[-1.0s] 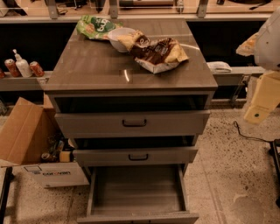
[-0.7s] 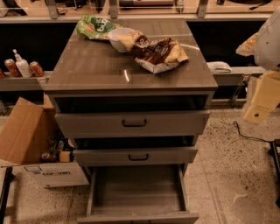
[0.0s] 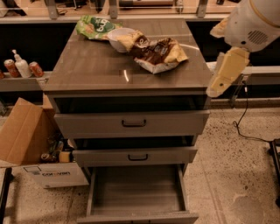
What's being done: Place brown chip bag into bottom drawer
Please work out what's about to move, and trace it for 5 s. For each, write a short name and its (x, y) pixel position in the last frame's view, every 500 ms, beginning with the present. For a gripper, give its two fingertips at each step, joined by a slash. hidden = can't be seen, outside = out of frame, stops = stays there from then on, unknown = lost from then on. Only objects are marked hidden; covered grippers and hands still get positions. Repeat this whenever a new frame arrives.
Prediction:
brown chip bag: (154, 52) (154, 52) (154, 52) (154, 52) (154, 52) (153, 52) (150, 52) (151, 53) (156, 53) (161, 57) (154, 74)
robot gripper: (211, 95)/(209, 87) (190, 84)/(188, 75) (178, 83)/(179, 73) (174, 77)/(174, 69) (169, 72)/(169, 64) (164, 67)/(164, 59) (161, 62)/(161, 55) (165, 57)/(165, 52) (172, 51)/(171, 47) (177, 51)/(177, 47) (173, 66)/(171, 61)

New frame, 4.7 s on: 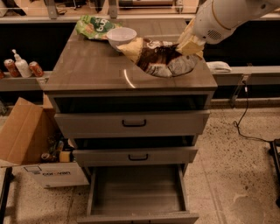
brown chip bag: (161, 57) (151, 82) (145, 107) (142, 129) (140, 148) (135, 165) (134, 172) (135, 176) (138, 182) (140, 186) (141, 194)
robot gripper: (178, 51)/(177, 47) (170, 74)/(169, 69) (164, 97)/(163, 92) (160, 119)/(158, 115) (157, 140)/(155, 136) (150, 158)/(149, 154) (147, 166)/(146, 163) (147, 171)/(146, 167) (150, 179)/(149, 176) (150, 184)/(149, 181) (150, 192)/(151, 187)

